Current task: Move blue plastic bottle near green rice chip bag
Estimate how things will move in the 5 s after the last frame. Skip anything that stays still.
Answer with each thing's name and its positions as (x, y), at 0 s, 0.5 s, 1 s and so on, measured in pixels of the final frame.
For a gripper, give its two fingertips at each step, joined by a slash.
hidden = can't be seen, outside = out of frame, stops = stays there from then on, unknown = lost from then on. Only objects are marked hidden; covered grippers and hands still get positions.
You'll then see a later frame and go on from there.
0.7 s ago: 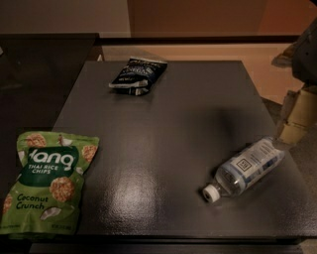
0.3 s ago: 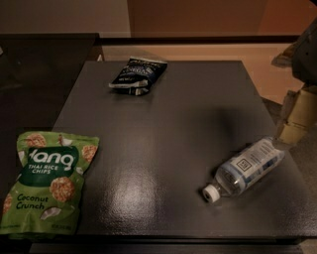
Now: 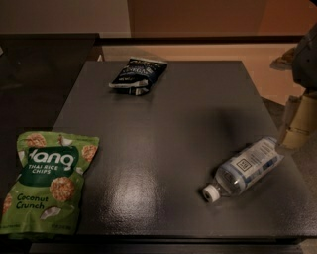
blue-labelled plastic bottle: (246, 168) (246, 168) (246, 168) (246, 168) (244, 172) (240, 175) (217, 177) (184, 176) (157, 174) (135, 173) (120, 174)
robot gripper: (271, 66)/(281, 151) (257, 86)/(289, 176) (241, 109)/(287, 196) (228, 132)/(277, 210) (229, 149)/(263, 203) (230, 159)/(252, 195) (208, 158)/(234, 195) (174, 157)/(207, 190) (146, 156)/(180, 183) (122, 157)/(156, 179) (105, 162)/(140, 179)

